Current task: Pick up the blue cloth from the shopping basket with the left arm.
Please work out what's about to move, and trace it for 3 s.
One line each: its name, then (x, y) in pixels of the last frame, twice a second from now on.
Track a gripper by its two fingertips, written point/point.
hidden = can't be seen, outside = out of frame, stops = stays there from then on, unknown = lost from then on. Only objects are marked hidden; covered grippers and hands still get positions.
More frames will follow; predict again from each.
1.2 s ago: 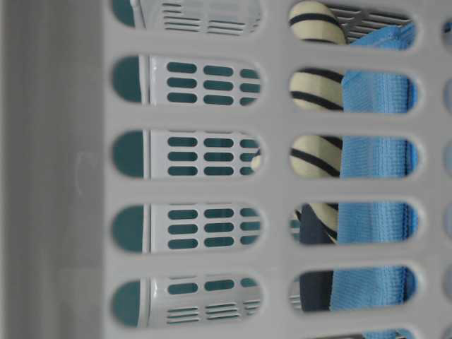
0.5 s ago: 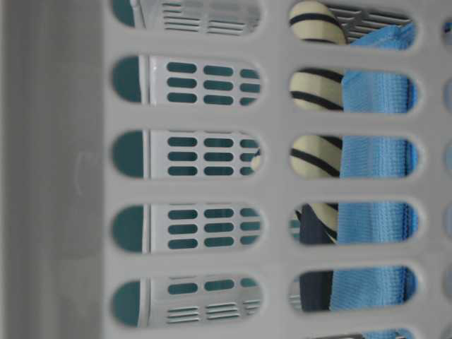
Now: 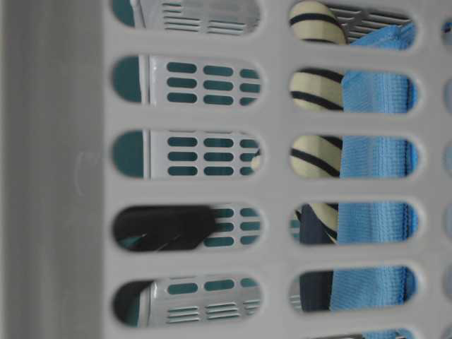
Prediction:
blue cloth: (378, 180) (389, 180) (390, 178) (234, 182) hidden hidden hidden
gripper: (215, 222)/(198, 194) (403, 194)/(405, 173) (409, 185)/(408, 171) (230, 187)/(230, 172) outside outside outside

